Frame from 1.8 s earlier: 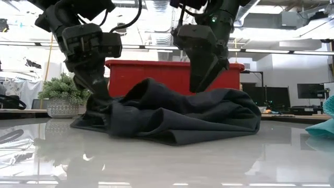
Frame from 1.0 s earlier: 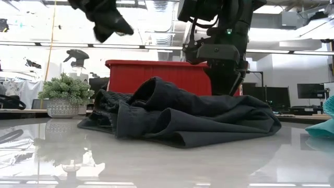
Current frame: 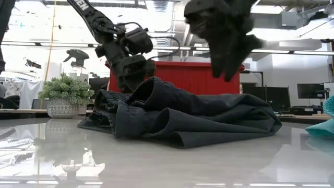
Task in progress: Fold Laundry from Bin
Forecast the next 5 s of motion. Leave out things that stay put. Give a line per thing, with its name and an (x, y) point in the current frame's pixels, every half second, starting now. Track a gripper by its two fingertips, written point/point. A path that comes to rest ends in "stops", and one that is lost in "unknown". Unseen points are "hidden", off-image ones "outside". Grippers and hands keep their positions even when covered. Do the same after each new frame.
dark gray shorts: (177, 115) (176, 115) (176, 114) (176, 113) (176, 113) (175, 114) (175, 114) (175, 114) (171, 113) (163, 112) (163, 112)
robot's left gripper: (144, 114)/(148, 102) (139, 120)/(144, 108) (131, 123)/(140, 113) (131, 124)/(141, 114) (131, 124)/(140, 114) (131, 124)/(141, 116) (128, 124)/(143, 116) (127, 125)/(142, 116) (124, 124)/(140, 112) (119, 124)/(135, 111) (122, 123)/(137, 111)
robot's right gripper: (217, 84)/(228, 87) (222, 64)/(253, 76) (209, 100)/(245, 112) (205, 58)/(238, 75) (197, 96)/(198, 97) (239, 112)/(240, 113) (226, 82)/(253, 94) (199, 93)/(239, 109) (241, 120)/(279, 120) (225, 122)/(251, 118) (215, 98)/(245, 103)

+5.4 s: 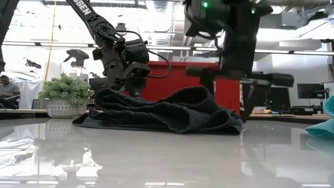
dark gray shorts: (163, 112) (163, 112) (161, 111) (172, 106) (199, 89) (230, 64) (261, 42) (289, 30) (317, 18) (333, 15) (333, 27)
robot's left gripper: (122, 123)/(138, 111) (124, 123)/(140, 111) (130, 124)/(136, 120) (134, 119)/(135, 119) (170, 81)/(170, 81) (189, 51)/(189, 51) (208, 25)/(208, 25) outside outside outside outside
robot's right gripper: (214, 122)/(245, 128) (213, 136)/(242, 142) (212, 137)/(218, 139) (218, 115)/(220, 116) (241, 83)/(242, 83) (272, 35)/(274, 36) (325, 1)/(328, 2) outside outside outside outside

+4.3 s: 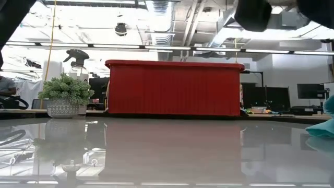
dark gray shorts: (333, 10) (333, 22) (333, 34) (333, 42) (333, 52) (333, 66) (333, 72) (333, 78) stops
robot's left gripper: outside outside outside outside outside (275, 19)/outside outside outside outside (240, 34)/(240, 4) (251, 47)/(254, 12)

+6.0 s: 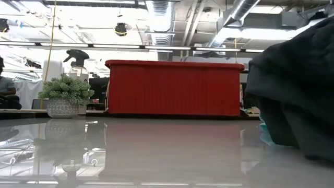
dark gray shorts: (331, 89) (331, 89) (333, 91) (333, 88) (333, 86) (333, 86) (333, 86) (333, 87) (331, 88) (327, 88) (323, 88)
folded teal garment: (316, 122) (316, 122) (319, 121) (326, 122) (329, 122) (329, 122) (329, 122) (329, 122) (320, 122) (309, 123) (299, 123)
robot's left gripper: outside outside outside outside outside outside outside (151, 3)/outside (146, 13)/outside stops
robot's right gripper: outside outside outside outside outside outside/(328, 38) outside outside outside outside (312, 37)/(311, 39)

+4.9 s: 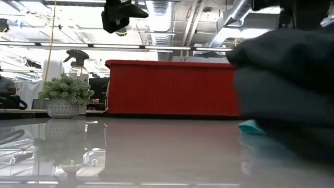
dark gray shorts: (324, 89) (319, 87) (317, 86) (319, 86) (318, 83) (319, 80) (322, 78) (330, 78) (323, 85) (313, 92) (302, 100)
robot's left gripper: (147, 13)/outside (167, 8)/outside (227, 28)/outside (255, 66)/(260, 26) (256, 44)/outside (255, 67)/(258, 30) (287, 65)/outside (333, 8)/outside (243, 54)/(243, 51) (245, 70)/(245, 67) (246, 71)/(246, 69)
robot's right gripper: (305, 46)/(304, 47) (330, 33)/(329, 35) (324, 28)/(322, 30) (321, 25)/(320, 27) (322, 20)/(321, 23) (316, 12)/(315, 15) (309, 13)/(308, 15) (292, 30)/(291, 33) (330, 60)/(333, 71) outside outside

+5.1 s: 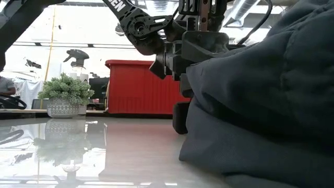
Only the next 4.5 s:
dark gray shorts: (300, 102) (296, 100) (282, 78) (283, 63) (291, 65) (300, 69) (308, 68) (312, 70) (311, 77) (309, 84)
folded teal garment: hidden hidden hidden (297, 130) (298, 131) (301, 132) (307, 132) (311, 132) stops
robot's left gripper: (247, 72)/(247, 70) (245, 71)/(246, 69) (246, 27)/(246, 25) (262, 16)/(262, 15) (280, 20)/(281, 18) (301, 17)/(301, 16) (328, 5)/outside (271, 20)/outside (256, 10)/outside outside

